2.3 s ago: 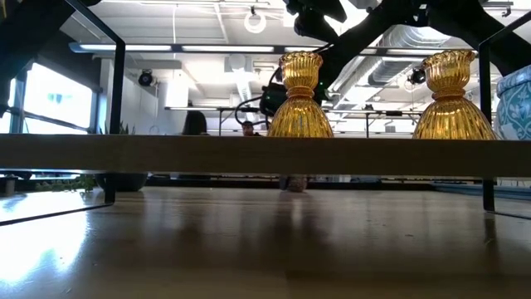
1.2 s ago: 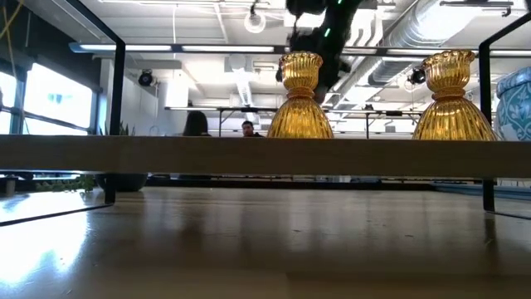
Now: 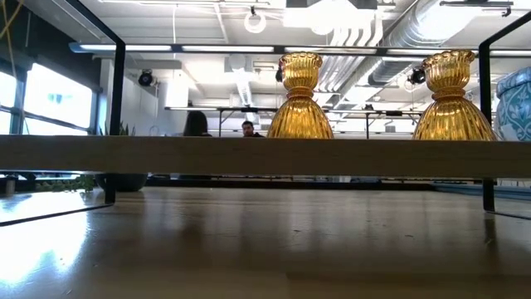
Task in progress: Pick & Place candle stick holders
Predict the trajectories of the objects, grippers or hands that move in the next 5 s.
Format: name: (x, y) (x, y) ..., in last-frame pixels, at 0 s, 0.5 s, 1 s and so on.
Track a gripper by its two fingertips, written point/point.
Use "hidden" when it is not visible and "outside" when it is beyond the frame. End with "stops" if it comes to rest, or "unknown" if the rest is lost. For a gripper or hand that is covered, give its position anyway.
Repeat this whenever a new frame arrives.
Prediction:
burgundy floral ceramic pot: hidden (344, 0) (380, 32) (381, 77) (376, 99) stops
right gripper: outside outside (407, 42)/(390, 21) (367, 59)/(382, 48) (299, 40)/(333, 30) outside outside outside outside outside outside

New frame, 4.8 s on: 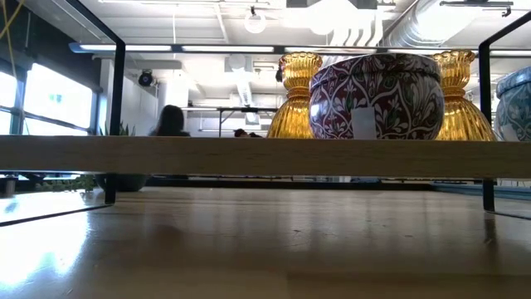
amber glass candlestick holder: hidden hidden hidden hidden hidden hidden hidden hidden (168, 0) (193, 35) (205, 85)
left gripper: outside outside outside outside outside outside outside outside outside (205, 42)/(227, 50) (203, 71)/(221, 76)

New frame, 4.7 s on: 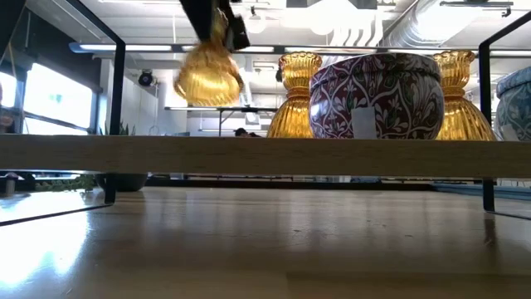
burgundy floral ceramic pot: (377, 100) (377, 100) (386, 98) stops
amber glass candlestick holder: (210, 58) (202, 103) (193, 112) (186, 113) (176, 105) (168, 100) stops
left gripper: (205, 42)/(227, 50) (202, 91)/(217, 94) (191, 107)/(207, 109) (183, 112)/(200, 114) (172, 103)/(192, 106) (163, 97)/(185, 102) (157, 92)/(179, 101) (151, 89)/(180, 96) (146, 86)/(182, 89) (142, 61)/(185, 74) outside

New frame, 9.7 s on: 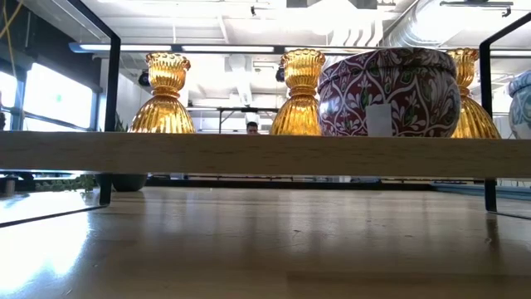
burgundy floral ceramic pot: (389, 96) (380, 97) (371, 98) stops

